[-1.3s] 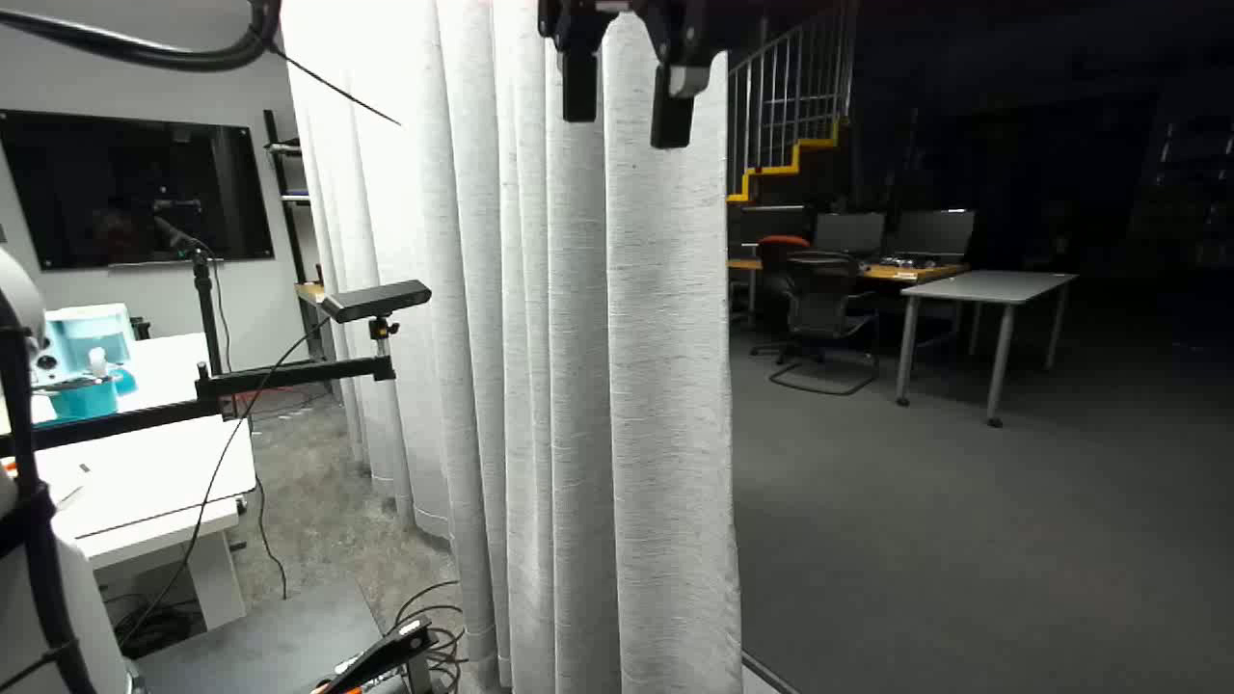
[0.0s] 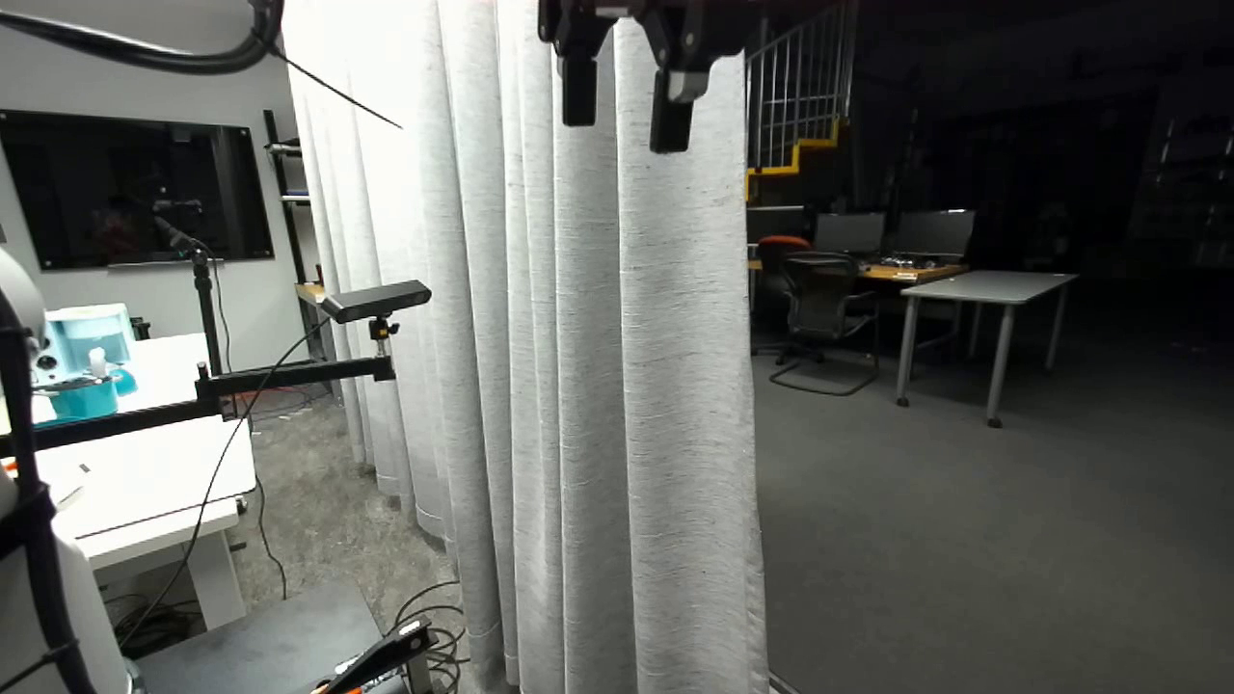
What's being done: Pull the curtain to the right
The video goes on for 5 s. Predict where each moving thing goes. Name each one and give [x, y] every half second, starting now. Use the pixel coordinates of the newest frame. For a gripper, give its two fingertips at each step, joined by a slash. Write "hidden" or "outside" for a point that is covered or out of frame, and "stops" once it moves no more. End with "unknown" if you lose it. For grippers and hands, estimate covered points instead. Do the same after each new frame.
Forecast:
gripper: [669, 149]/[586, 128] [642, 203]/[560, 172] [651, 252]/[566, 219] [710, 257]/[617, 235] [737, 240]/[643, 226] [716, 246]/[628, 223] [731, 250]/[645, 232] [746, 242]/[672, 235] [751, 216]/[684, 218] [779, 212]/[733, 216] [756, 261]/[750, 262]

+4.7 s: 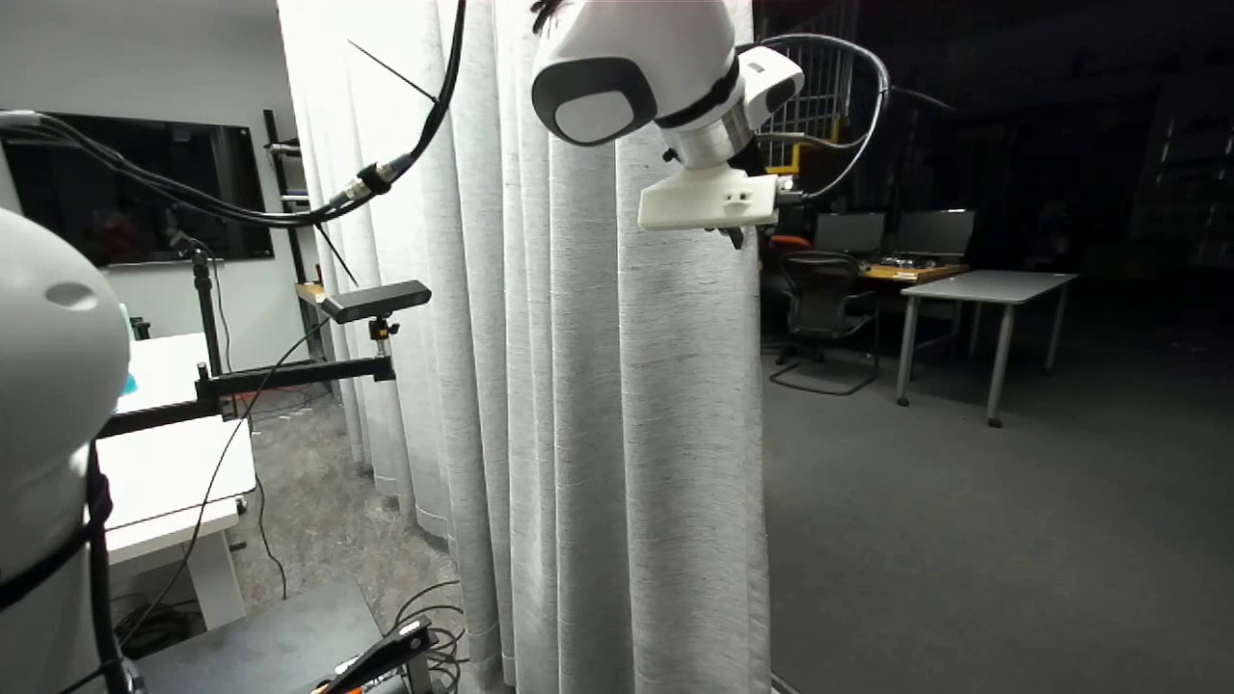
light grey curtain: [559, 324] [566, 325] [614, 329] [694, 333] [798, 335] [806, 338] [810, 339] [780, 334] [756, 330] stops
gripper: [768, 241]/[740, 242] [762, 264]/[761, 264] [836, 256]/[834, 256] [1015, 230]/[1012, 230] outside outside outside outside [1166, 272]/[1163, 273] [1172, 298]/[1168, 299] [1121, 488]/[1049, 491]

